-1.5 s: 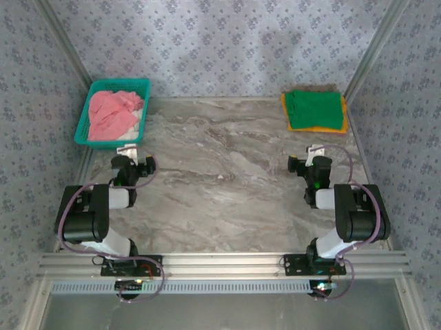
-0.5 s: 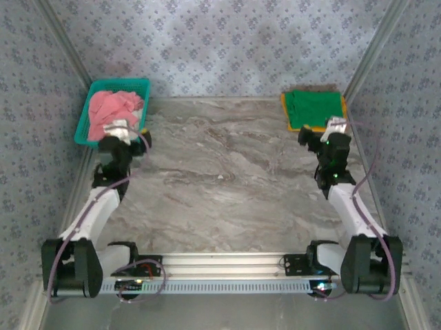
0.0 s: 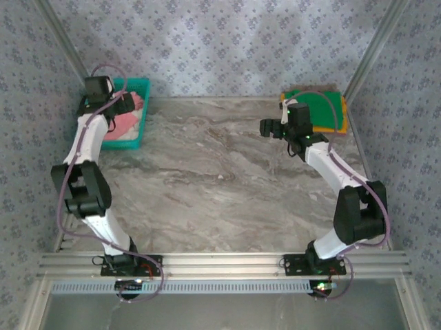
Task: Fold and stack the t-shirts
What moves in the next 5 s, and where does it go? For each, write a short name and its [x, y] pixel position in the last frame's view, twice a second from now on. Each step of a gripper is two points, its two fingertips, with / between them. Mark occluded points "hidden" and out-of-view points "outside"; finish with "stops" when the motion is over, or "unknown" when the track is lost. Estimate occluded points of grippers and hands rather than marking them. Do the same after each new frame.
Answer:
pink t-shirt: [112, 113] [112, 113] [113, 113] [120, 90] [130, 62] [201, 124] [207, 173] [205, 181] stops
robot's left gripper: [104, 102]/[126, 95] [106, 104]/[125, 99] [123, 109]/[125, 108] [110, 86]/[110, 86] [111, 4]/[111, 4] [162, 29]/[162, 29] [188, 126]/[197, 127] [171, 134]/[188, 133] [175, 166]/[192, 164] [189, 164]/[191, 164] [186, 155]/[186, 155]
robot's right gripper: [265, 122]/[288, 122] [266, 129]/[290, 128] [266, 128]/[289, 126] [265, 124]/[289, 123] [264, 122]/[288, 120] [283, 112]/[309, 114] [289, 124]/[313, 128] [262, 166]/[283, 167] [265, 197]/[286, 203] [265, 209]/[283, 216] [269, 224]/[280, 229]

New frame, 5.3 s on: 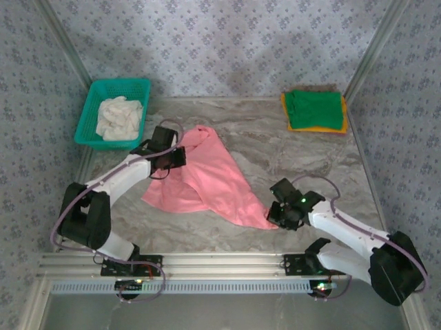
pink t-shirt: [203, 179] [207, 181] [210, 189] [212, 181] [213, 173] [214, 172] [214, 172] [212, 173] [205, 181] stops
robot's left gripper: [183, 154]/[184, 154] [173, 143]/[173, 143] [165, 144]/[165, 144] [189, 83]/[198, 83] [171, 100]/[193, 103] [170, 162]/[191, 162] [165, 171]/[178, 170] [157, 166]/[157, 165] [148, 157]/[154, 155] [185, 128]/[198, 127] [197, 146]/[212, 143]
robot's right gripper: [272, 220]/[273, 221] [290, 173]/[291, 173] [296, 176]/[297, 177] [298, 144]/[301, 149] [293, 128]/[301, 135] [226, 148]/[241, 142] [233, 149]/[239, 148] [259, 148]/[260, 148] [286, 158]/[288, 160] [263, 136]/[271, 138] [249, 138]/[258, 139]

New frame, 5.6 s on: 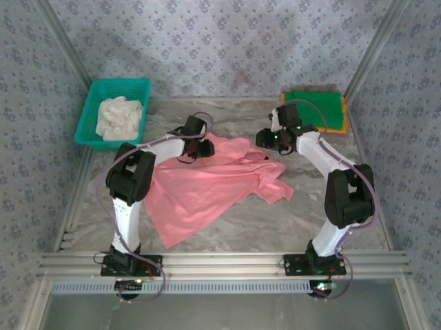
robot's left gripper: [209, 148]/[214, 147] [214, 138]/[214, 138] [201, 148]/[213, 145] [210, 150]/[214, 150] [214, 141]/[214, 141] [221, 78]/[234, 76] [189, 72]/[207, 72] [146, 164]/[164, 159] [151, 172]/[161, 168] [156, 171]/[156, 171] [157, 155]/[165, 151]
robot's right gripper: [258, 140]/[267, 141] [261, 142]/[270, 144] [259, 143]/[269, 145] [251, 144]/[262, 145] [251, 143]/[263, 144] [252, 143]/[264, 144] [264, 144]/[278, 146] [235, 120]/[248, 120] [239, 130]/[244, 130] [272, 146]/[273, 146] [276, 137]/[286, 140]

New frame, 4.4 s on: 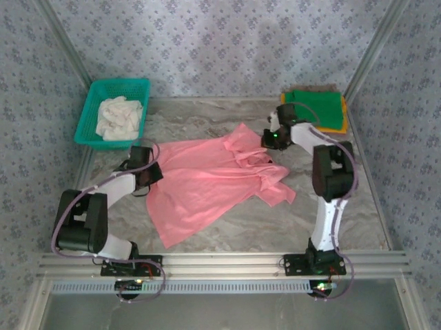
pink t-shirt: [210, 179] [212, 182] [214, 183] [214, 183] [215, 181] [217, 177] [221, 174] [224, 171] stops
robot's left gripper: [156, 170]/[156, 170] [159, 159]/[165, 157] [149, 154]/[164, 148] [155, 155]/[171, 151] [171, 145]/[171, 145] [163, 130]/[163, 130] [165, 116]/[166, 116] [181, 128]/[196, 130] [187, 128]/[198, 129] [189, 130]/[190, 130] [176, 128]/[176, 128]
robot's right gripper: [262, 144]/[263, 144] [278, 144]/[285, 146] [257, 119]/[270, 121] [256, 134]/[265, 135] [259, 131]/[260, 131] [276, 109]/[276, 109] [272, 86]/[279, 89] [270, 106]/[280, 109] [273, 130]/[282, 133] [276, 127]/[286, 130] [277, 127]/[286, 130]

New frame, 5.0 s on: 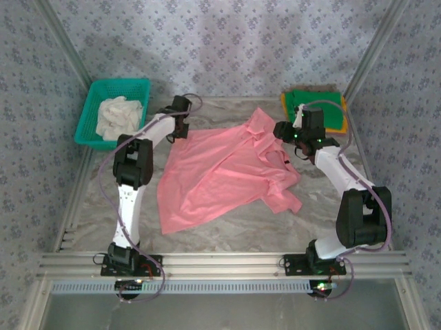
pink t-shirt: [224, 171] [224, 171] [224, 171] [223, 171] [222, 170] [221, 169] [220, 169] [219, 168] [219, 167] stops
robot's left gripper: [177, 128]/[177, 128] [180, 126]/[196, 129] [184, 128]/[195, 130] [188, 131]/[190, 131] [186, 122]/[186, 122] [170, 116]/[172, 116] [139, 117]/[149, 116] [178, 163]/[182, 162] [161, 161]/[166, 159] [175, 151]/[185, 150] [194, 165]/[204, 164]
robot's right gripper: [277, 127]/[286, 130] [276, 129]/[286, 132] [269, 130]/[282, 133] [269, 131]/[282, 134] [270, 131]/[283, 134] [271, 132]/[284, 136] [272, 132]/[286, 136] [267, 156]/[268, 156] [296, 164]/[296, 164] [288, 145]/[290, 147] [252, 127]/[258, 128]

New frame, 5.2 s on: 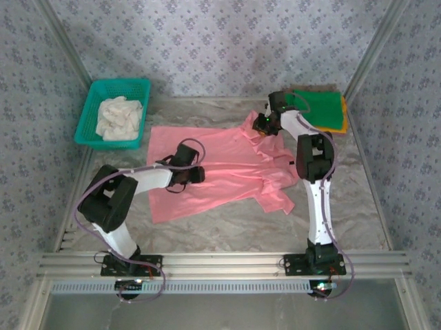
pink t-shirt: [216, 166] [216, 170] [214, 173] [216, 167] [223, 155] [223, 155] [223, 155] [223, 155] [223, 152] [224, 150] [230, 164]
robot's left gripper: [194, 174]/[203, 172] [194, 187]/[203, 185] [182, 182]/[192, 179] [166, 164]/[175, 161] [179, 130]/[188, 127] [142, 136]/[156, 130] [138, 199]/[152, 189] [143, 192]/[154, 185] [146, 184]/[146, 184] [144, 176]/[145, 176] [146, 188]/[146, 188]
robot's right gripper: [255, 127]/[260, 129] [263, 104]/[266, 107] [256, 101]/[260, 103] [258, 130]/[258, 130] [276, 123]/[276, 124] [271, 120]/[283, 125] [274, 199]/[289, 204] [276, 211]/[286, 215] [279, 197]/[279, 197] [293, 176]/[294, 177] [295, 222]/[298, 225]

